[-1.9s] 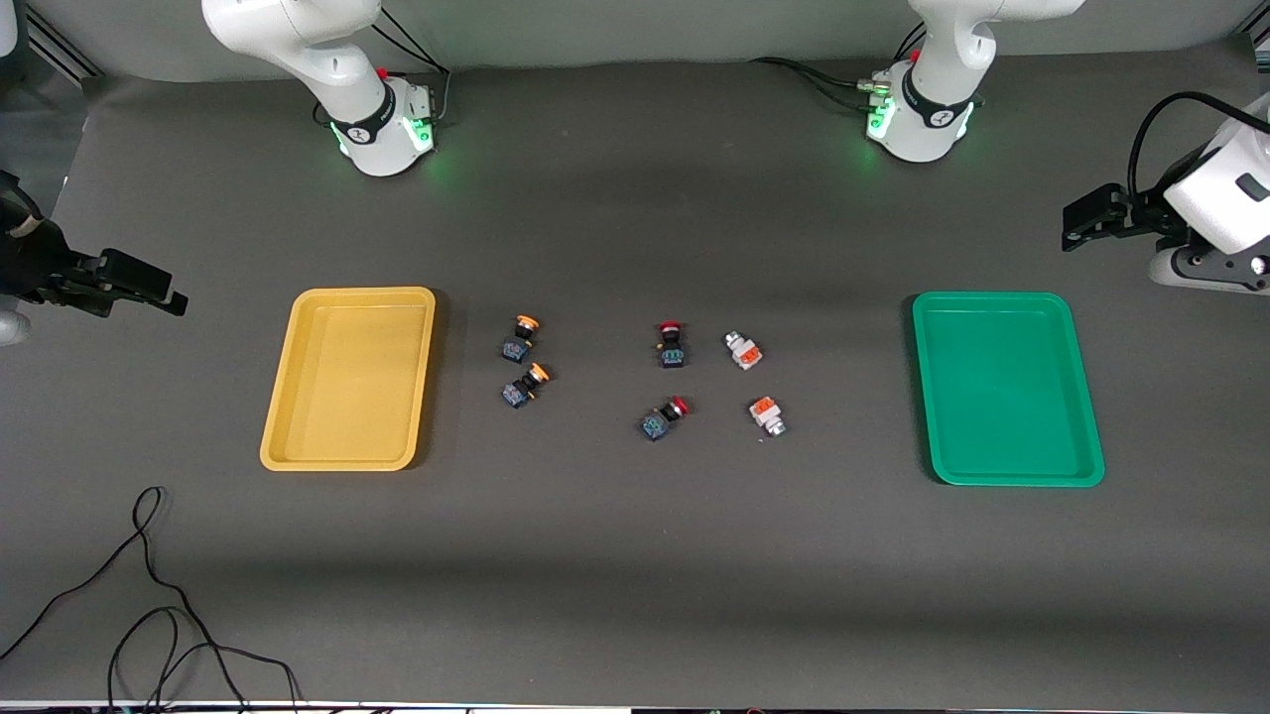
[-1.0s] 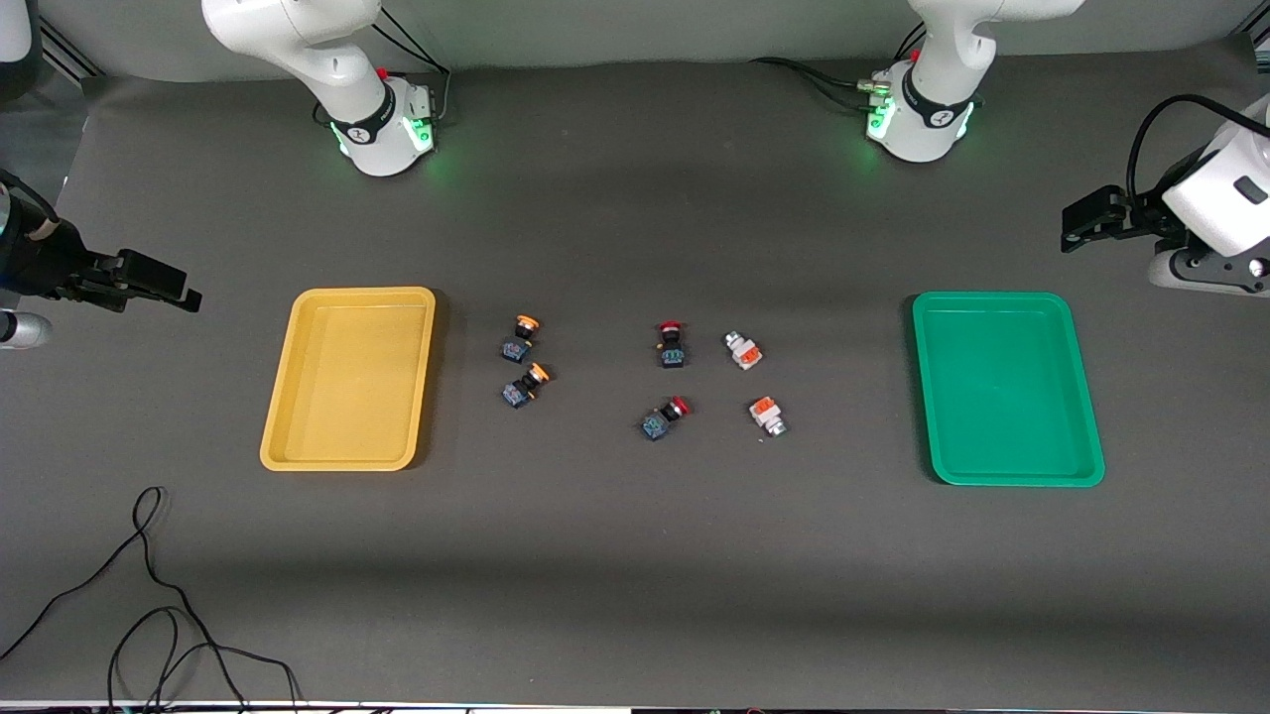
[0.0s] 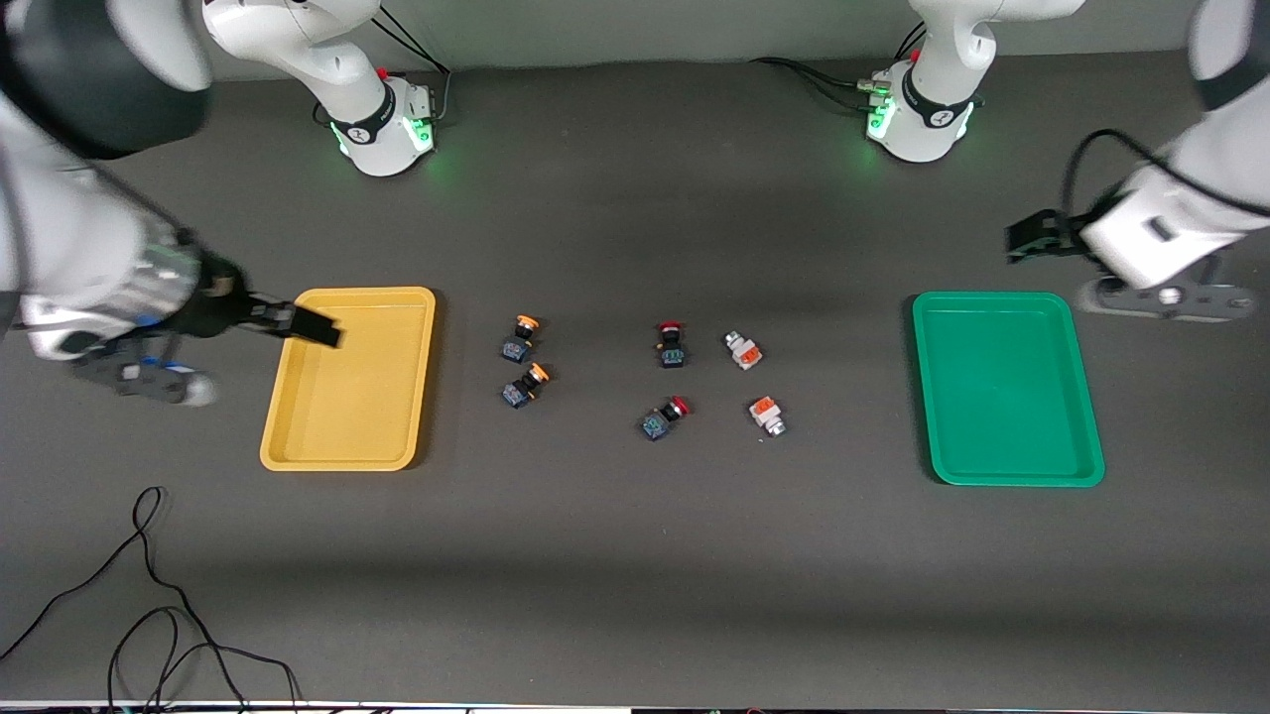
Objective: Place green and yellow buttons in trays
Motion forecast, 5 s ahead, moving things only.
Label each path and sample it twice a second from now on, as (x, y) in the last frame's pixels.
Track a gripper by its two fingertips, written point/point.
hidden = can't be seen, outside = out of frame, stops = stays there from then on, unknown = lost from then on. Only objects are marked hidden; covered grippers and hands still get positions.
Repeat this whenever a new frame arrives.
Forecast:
yellow-capped black button: (524, 385) (524, 385) (524, 385) (524, 385) (527, 383) (439, 383) (303, 361) (322, 379) (346, 377) hidden (357, 377)
white and orange button: (742, 351) (742, 351) (742, 351) (742, 351) (742, 351) (739, 355) (740, 357) (797, 341) (964, 356) (996, 381) (974, 391)
robot's left gripper: (1015, 257)/(1097, 263) (826, 266)/(897, 254) (739, 278)/(801, 255) (729, 315)/(782, 295) (727, 355)/(772, 333) (732, 363)/(768, 345) (738, 363)/(757, 353) (799, 347)/(825, 340) (988, 357)/(1016, 355) (979, 392)/(1003, 391) (972, 400)/(1011, 399)
robot's right gripper: (272, 324)/(338, 339) (333, 327)/(396, 343) (449, 360)/(501, 373) (499, 389)/(544, 405) (513, 396)/(538, 405) (464, 403)/(485, 411) (290, 368)/(312, 375) (316, 387)/(336, 390) (326, 381)/(359, 384) (368, 384)/(417, 394) (505, 339)/(556, 358)

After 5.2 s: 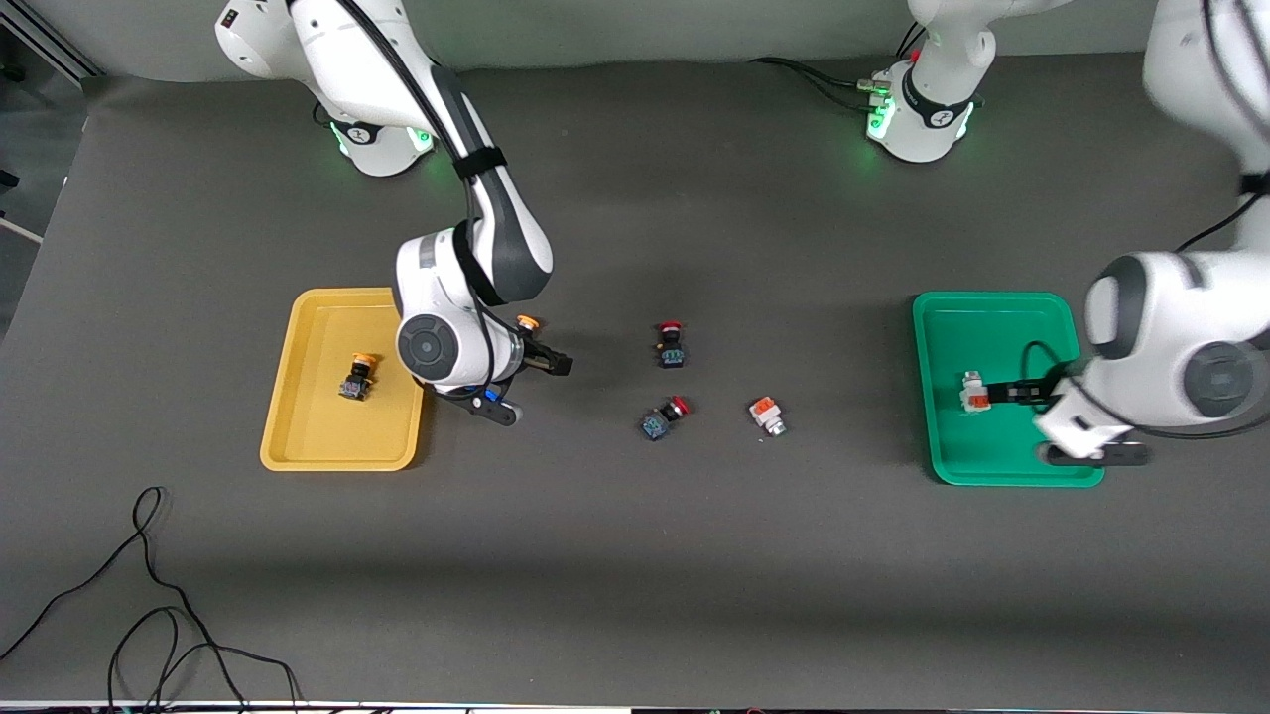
yellow-capped black button: (520, 339) (520, 339) (515, 340) (439, 342) (365, 353) (383, 371) (397, 369) stops
white and orange button: (766, 415) (766, 415) (766, 415) hidden hidden hidden hidden hidden (1032, 407) stops
robot's left gripper: (997, 394)/(1056, 393) (948, 397)/(1011, 386) (796, 413)/(848, 383) (747, 443)/(792, 416) (741, 432)/(783, 408) (748, 420)/(767, 409) (809, 397)/(835, 389) (1047, 375)/(1075, 374) (1016, 397)/(1039, 398) (1036, 392)/(1090, 393) (1124, 318)/(1202, 317)
robot's right gripper: (513, 340)/(560, 360) (495, 328)/(538, 350) (505, 336)/(526, 347) (454, 344)/(473, 356) (331, 348)/(351, 359) (387, 368)/(407, 376) (376, 363)/(403, 372) (266, 357)/(320, 374) (205, 318)/(264, 333) (160, 325)/(219, 342) (119, 350)/(177, 367)

